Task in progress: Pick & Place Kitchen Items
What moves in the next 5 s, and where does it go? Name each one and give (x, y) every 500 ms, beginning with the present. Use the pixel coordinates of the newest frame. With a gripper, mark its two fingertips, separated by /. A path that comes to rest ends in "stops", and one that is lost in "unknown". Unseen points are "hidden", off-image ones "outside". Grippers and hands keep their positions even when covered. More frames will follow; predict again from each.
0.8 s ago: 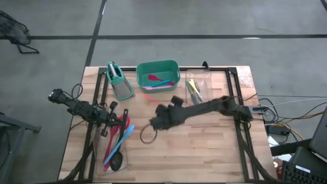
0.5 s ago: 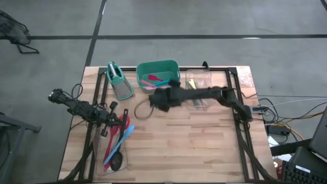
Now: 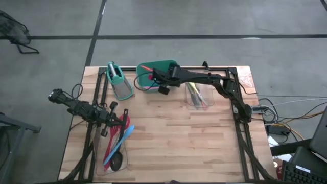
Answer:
orange silicone spatula: (154, 71) (160, 81) stops
robot's right gripper: (167, 78)/(168, 77) (167, 79)/(168, 78) (168, 84)/(169, 80) (167, 101)/(167, 101) (180, 108)/(180, 108) (191, 108)/(191, 108) (196, 111)/(196, 111) (201, 109)/(201, 109) (206, 105)/(206, 105) (209, 101)/(209, 101) (209, 109)/(209, 109)

